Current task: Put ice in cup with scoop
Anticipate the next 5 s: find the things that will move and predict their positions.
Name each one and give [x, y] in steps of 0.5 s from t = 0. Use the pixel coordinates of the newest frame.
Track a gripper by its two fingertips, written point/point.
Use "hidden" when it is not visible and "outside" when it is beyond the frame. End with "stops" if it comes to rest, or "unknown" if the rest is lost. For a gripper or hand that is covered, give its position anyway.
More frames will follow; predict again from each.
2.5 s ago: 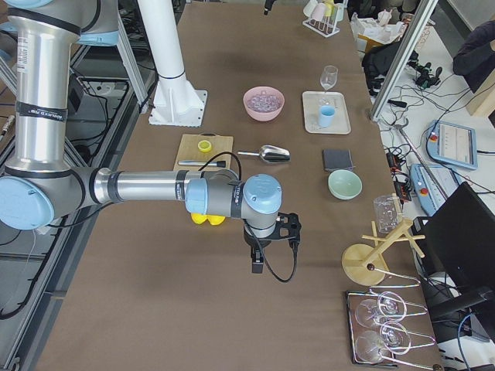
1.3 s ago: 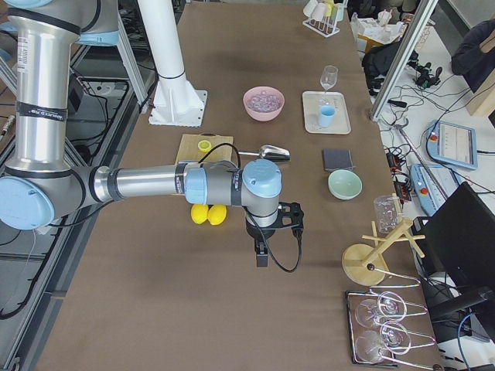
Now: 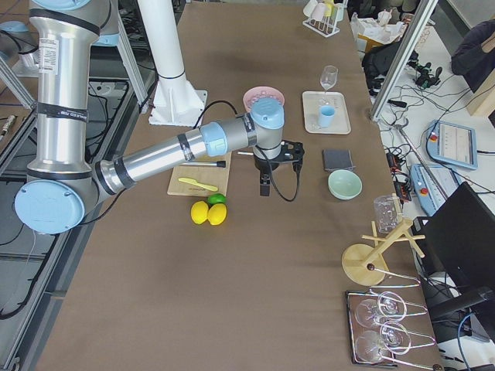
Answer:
robot's left gripper: outside outside outside/[271, 0] outside/[272, 0] [280, 4]/[277, 10] [285, 27]/[275, 31] [276, 47]/[262, 47] [273, 65]/[257, 65] [264, 79]/[247, 79] [273, 84]/[257, 86] [271, 88]/[255, 89]
robot's right gripper: [267, 172]/[265, 195] [263, 156]/[259, 176] [253, 147]/[249, 164] [245, 142]/[242, 158] [242, 143]/[242, 158] [246, 146]/[246, 161] [246, 147]/[246, 161] [246, 151]/[246, 160] stops

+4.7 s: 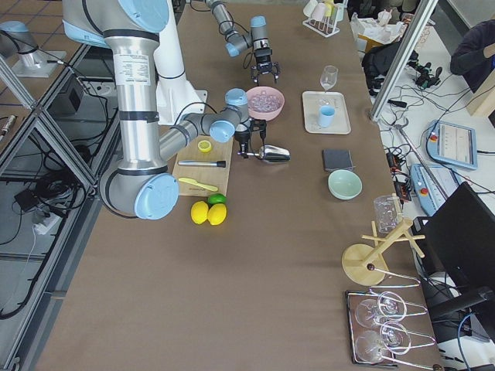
metal scoop: [269, 154] [274, 151] [280, 149] [285, 146] [299, 154] [301, 148] [296, 135] [290, 122] [280, 116] [269, 110] [259, 104]
robot's right gripper: [246, 154]/[246, 158] [245, 153]/[245, 156] [244, 145]/[245, 149] [261, 152]/[262, 155] [277, 162]/[279, 166] [280, 155]/[283, 158] [281, 142]/[285, 144] [280, 134]/[284, 136] [271, 124]/[275, 126] [255, 114]/[259, 115] [246, 107]/[250, 109]

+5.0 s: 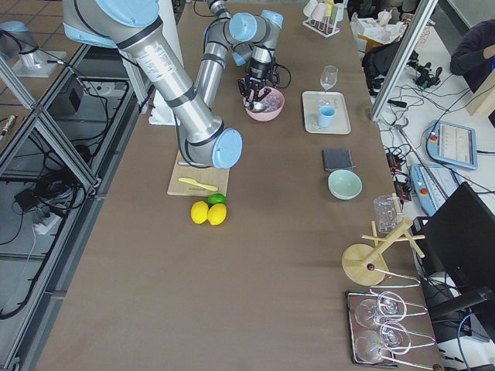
robot's right gripper: [246, 107]/[250, 109] [248, 101]/[253, 103] [249, 99]/[253, 101] [247, 97]/[250, 99] [243, 98]/[246, 100] [242, 99]/[246, 101] [244, 97]/[247, 99] [243, 97]/[246, 99] [244, 98]/[248, 100] stops

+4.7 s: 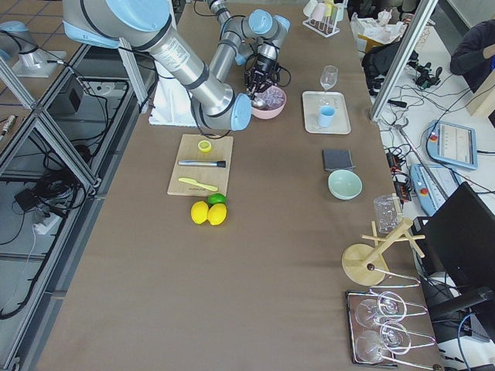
metal scoop: [258, 100] [259, 100] [260, 100] [260, 100] [261, 100] [262, 99] [264, 99] [264, 97] [265, 95] [265, 91] [264, 85]
robot's right gripper: [247, 98]/[251, 100] [248, 98]/[252, 100] [249, 101]/[252, 102] [248, 102]/[252, 104] [249, 102]/[253, 103] [251, 105]/[255, 106] [253, 107]/[256, 108] [253, 107]/[257, 108] [253, 109]/[257, 110] [252, 108]/[256, 109] [251, 104]/[255, 105]

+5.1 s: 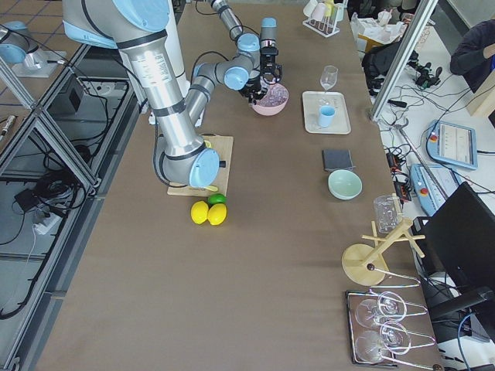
metal scoop: [264, 83] [264, 79] [264, 74] [272, 79] [281, 85] [290, 92] [301, 99] [306, 104] [309, 107] stops
robot's left gripper: [275, 88]/[259, 87] [277, 86]/[261, 86] [280, 83]/[264, 82] [284, 74]/[269, 74] [284, 59]/[270, 60] [283, 39]/[272, 43] [281, 18]/[274, 24] [274, 4]/[270, 10] outside/[272, 2] stops
robot's right gripper: [251, 103]/[255, 104] [249, 96]/[254, 97] [253, 91]/[258, 92] [259, 91]/[264, 92] [268, 101]/[272, 103] [275, 109]/[279, 111] [279, 109]/[282, 112] [284, 110]/[286, 113] [292, 110]/[294, 113] stops

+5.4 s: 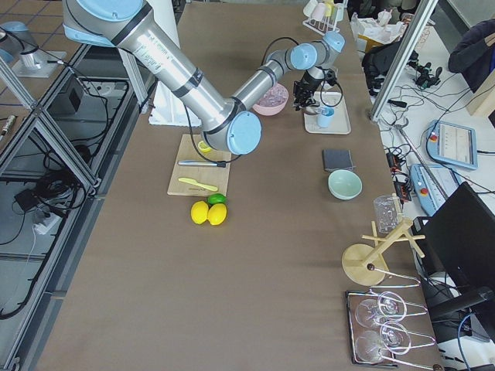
metal scoop: [310, 108] [310, 107] [307, 103] [303, 103] [296, 114] [290, 125] [283, 132] [277, 139] [275, 149] [273, 158] [271, 158]
robot's right gripper: [294, 107]/[296, 110] [294, 106]/[296, 110] [293, 104]/[295, 107] [282, 104]/[285, 107] [271, 118]/[274, 121] [264, 124]/[265, 127] [260, 127]/[260, 130] [248, 137]/[248, 140] [247, 149]/[247, 153] [247, 157]/[247, 160] [245, 157]/[245, 161]

